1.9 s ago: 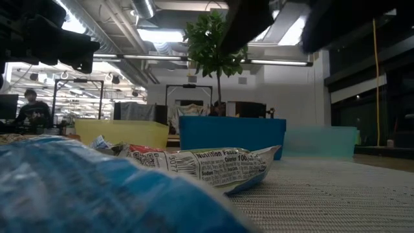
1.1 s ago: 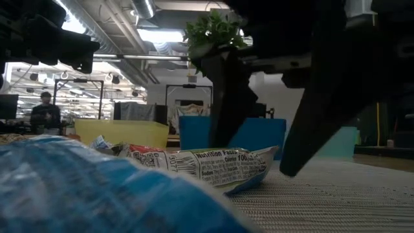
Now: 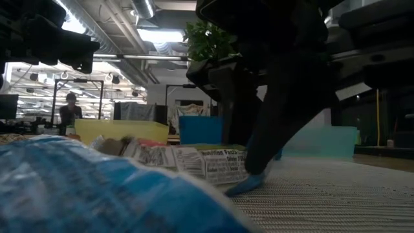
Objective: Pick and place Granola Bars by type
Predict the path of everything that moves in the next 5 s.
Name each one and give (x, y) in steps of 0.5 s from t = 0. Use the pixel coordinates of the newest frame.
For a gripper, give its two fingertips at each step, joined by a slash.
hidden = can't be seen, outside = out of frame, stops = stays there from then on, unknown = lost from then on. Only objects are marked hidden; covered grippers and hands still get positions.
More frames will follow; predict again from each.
granola bar in blue, green and white wrapper: (195, 166) (188, 109) (181, 52) hidden hidden (296, 14) (296, 34) (291, 77) (297, 115) (303, 128) (303, 129)
robot's right gripper: (244, 170)/(224, 165) (237, 160)/(230, 158) (228, 66)/(224, 66) (245, 45)/(242, 45) outside (301, 7)/(301, 7) (304, 41)/(304, 41) (288, 86)/(289, 87) (306, 117)/(307, 117) (304, 128)/(305, 128) (303, 128)/(304, 128)

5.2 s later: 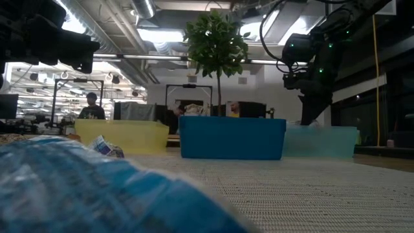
granola bar in blue, green and white wrapper: (303, 129) (306, 143) stops
robot's right gripper: (303, 128)/(304, 128) (303, 128)/(306, 129) (282, 82)/(281, 87) outside (339, 26)/(339, 26) (357, 19)/(356, 19) (350, 54)/(349, 54) (333, 62)/(333, 62) (325, 62)/(325, 62) (327, 60)/(327, 60) (326, 62)/(325, 62)

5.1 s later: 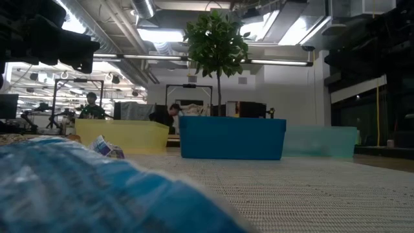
robot's left gripper: (98, 45)/(90, 41) (98, 44)/(91, 40) (98, 20)/(90, 14) (110, 50)/(106, 46) (112, 48)/(109, 44) (98, 61)/(95, 57) outside outside outside outside outside

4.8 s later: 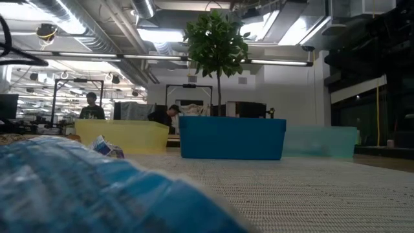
granola bar in pale wrapper: hidden hidden hidden hidden hidden hidden hidden (98, 22) (117, 21) (136, 21) (138, 49)
robot's left gripper: outside outside outside outside outside outside (0, 74)/outside (114, 24)/(114, 24) (149, 3)/(149, 3) (152, 9)/(152, 9) (142, 46)/(142, 46)

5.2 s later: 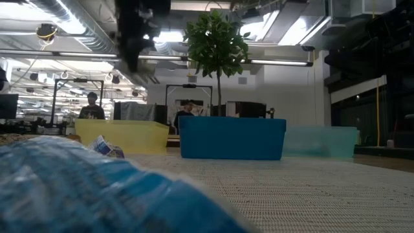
granola bar in pale wrapper: (135, 69) (135, 113) (127, 127) (127, 141) stops
robot's left gripper: (132, 70)/(132, 70) (133, 114)/(133, 114) (126, 124)/(126, 124) (126, 124)/(127, 124) (123, 114)/(124, 114) (129, 77)/(130, 75) (131, 26)/(129, 21) (130, 16)/(126, 11) (170, 35)/(167, 30) (191, 36)/(190, 34) (199, 49)/(198, 47)

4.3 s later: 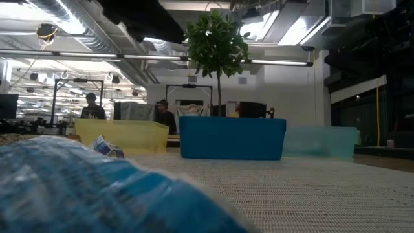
nut granola bar in clear wrapper: (14, 141) (14, 141) (14, 141) (14, 141) (14, 141) (14, 141) (14, 140) (13, 140) (24, 135) (29, 129) (26, 132)
granola bar in bright blue wrapper: (97, 193) (97, 193) (97, 193) (97, 193) (97, 193) (97, 193) (98, 193) (100, 193) (109, 191) (143, 193) (163, 194)
granola bar in purple and white wrapper: (106, 148) (106, 148) (106, 148) (106, 148) (106, 148) (106, 148) (106, 148) (106, 148) (110, 142) (102, 142) (96, 144)
robot's left gripper: (184, 41)/(183, 38) (191, 36)/(190, 35) (161, 98)/(159, 97) (37, 129)/(33, 127) (29, 135)/(0, 123) (43, 135)/(11, 124) (39, 151)/(2, 152) (32, 173)/outside (29, 170)/(6, 175) (8, 163)/outside (38, 143)/(13, 141)

